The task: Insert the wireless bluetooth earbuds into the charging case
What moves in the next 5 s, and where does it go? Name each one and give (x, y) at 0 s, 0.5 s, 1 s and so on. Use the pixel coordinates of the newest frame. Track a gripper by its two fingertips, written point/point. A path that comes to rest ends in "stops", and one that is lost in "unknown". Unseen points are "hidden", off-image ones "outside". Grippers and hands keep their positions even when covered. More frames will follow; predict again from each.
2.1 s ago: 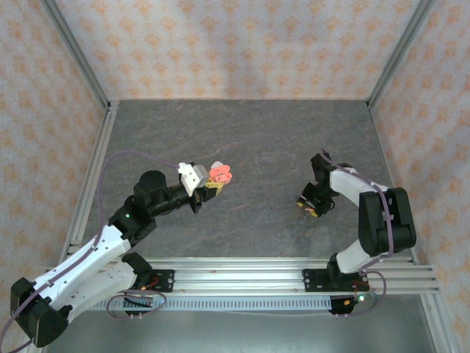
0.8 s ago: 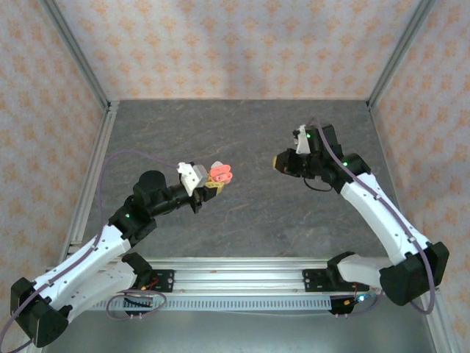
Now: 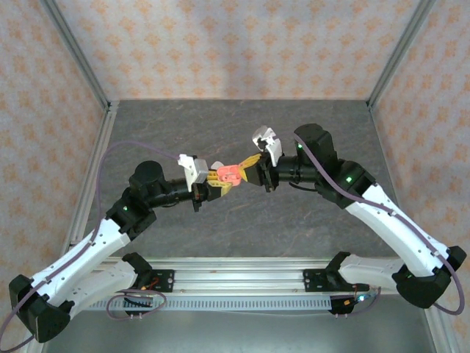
pink charging case: (229, 176) (230, 178) (232, 179) (233, 180) (234, 181) (236, 183) (236, 183) (236, 183) (236, 183) (237, 181) (238, 178)
pink earbud: (238, 170) (235, 172) (234, 175) (234, 177) (234, 180) (234, 183) (235, 183) (236, 183) (236, 183) (237, 182) (238, 179)
robot's left gripper: (229, 179)/(230, 182) (230, 181)/(231, 184) (231, 182)/(231, 185) (232, 182)/(233, 185) (234, 185)/(234, 187) (235, 186)/(235, 188) (235, 187)/(236, 190) (235, 187)/(236, 190) (235, 186)/(236, 189) (236, 184)/(237, 187) (238, 179)/(238, 182)
robot's right gripper: (240, 169)/(242, 167) (237, 173)/(238, 169) (237, 178)/(238, 174) (238, 179)/(238, 174) (238, 182)/(238, 177) (239, 185)/(239, 178) (242, 191)/(242, 180) (246, 174)/(251, 156) (243, 147)/(250, 146) (238, 157)/(242, 157) (242, 162)/(243, 161)

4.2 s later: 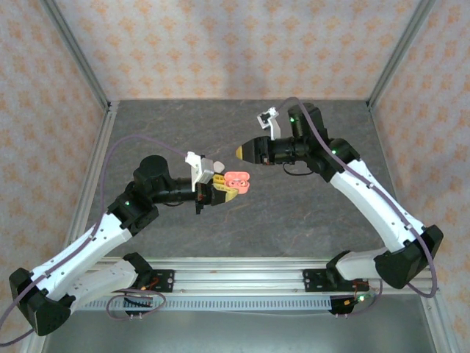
pink charging case: (236, 182) (237, 180) (238, 177) (239, 175) (241, 177) (243, 178) (244, 174) (243, 171) (244, 184) (244, 189) (244, 189)
robot's left gripper: (236, 185)/(236, 188) (238, 182)/(239, 185) (238, 178)/(239, 181) (238, 178)/(239, 181) (240, 176)/(241, 179) (242, 177)/(242, 180) (241, 175)/(242, 178) (242, 171)/(243, 173) (242, 187)/(243, 188) (241, 188)/(246, 189) (230, 186)/(244, 189)
robot's right gripper: (238, 154)/(243, 154) (237, 162)/(240, 162) (245, 164)/(245, 163) (243, 156)/(249, 158) (236, 163)/(238, 165) (241, 166)/(243, 167) (247, 171)/(252, 169) (262, 172)/(274, 168) (298, 168)/(317, 172) (310, 169)/(330, 175) (312, 169)/(333, 175)

